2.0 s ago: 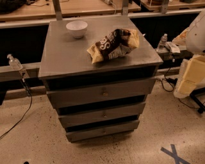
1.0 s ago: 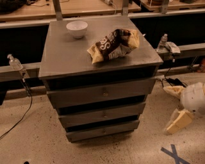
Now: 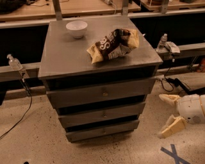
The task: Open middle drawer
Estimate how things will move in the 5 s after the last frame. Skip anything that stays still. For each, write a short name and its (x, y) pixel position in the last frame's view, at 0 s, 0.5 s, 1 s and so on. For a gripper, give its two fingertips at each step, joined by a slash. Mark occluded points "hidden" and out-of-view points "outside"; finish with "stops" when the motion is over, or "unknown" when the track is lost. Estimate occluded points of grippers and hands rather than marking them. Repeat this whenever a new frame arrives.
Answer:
robot gripper: (160, 96)/(160, 137) (146, 98)/(149, 139) (134, 102)/(140, 141) (129, 103)/(137, 140) (126, 103)/(135, 138) (127, 103)/(135, 138) (127, 102)/(135, 135) (128, 100)/(134, 132) (128, 99)/(133, 129) (126, 98)/(130, 124) (124, 100)/(127, 121)

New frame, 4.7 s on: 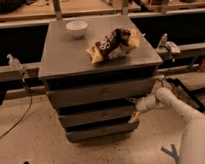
gray wooden drawer: (102, 113) (102, 113) (102, 113) (102, 114) (102, 115) (103, 117) stops
robot gripper: (125, 98)/(129, 122) (124, 101)/(127, 121) (124, 101)/(127, 121) (125, 104)/(128, 125) (125, 105)/(128, 125) (125, 108)/(128, 130) (123, 109)/(127, 133) (123, 107)/(127, 130) (122, 104)/(127, 127) (122, 108)/(125, 125) (122, 112)/(124, 123)

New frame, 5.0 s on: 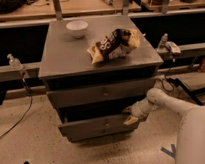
robot gripper: (122, 112)/(124, 123) (122, 112)/(124, 124) (122, 112)/(125, 125) (123, 114)/(126, 128) (124, 117)/(127, 130) (125, 115)/(128, 136) (128, 114)/(132, 143) (126, 112)/(130, 139) (125, 110)/(129, 135) (124, 110)/(127, 132) (124, 116)/(126, 132)

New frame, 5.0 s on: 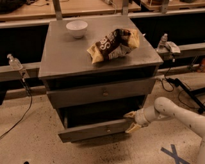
robot gripper: (124, 116)/(126, 132) (124, 116)/(126, 134) (123, 118)/(125, 135) (122, 119)/(124, 134) (122, 118)/(125, 133) (121, 114)/(125, 130) (121, 112)/(125, 127) (122, 115)/(125, 129) (123, 117)/(126, 133) (124, 119)/(127, 138) (125, 122)/(128, 140)

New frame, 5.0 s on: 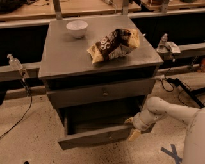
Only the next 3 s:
robot gripper: (125, 122)/(128, 140) (126, 124)/(130, 143) (126, 124)/(130, 143) (126, 122)/(131, 141) (127, 114)/(130, 136) (129, 110)/(132, 135) (133, 105)/(137, 140)

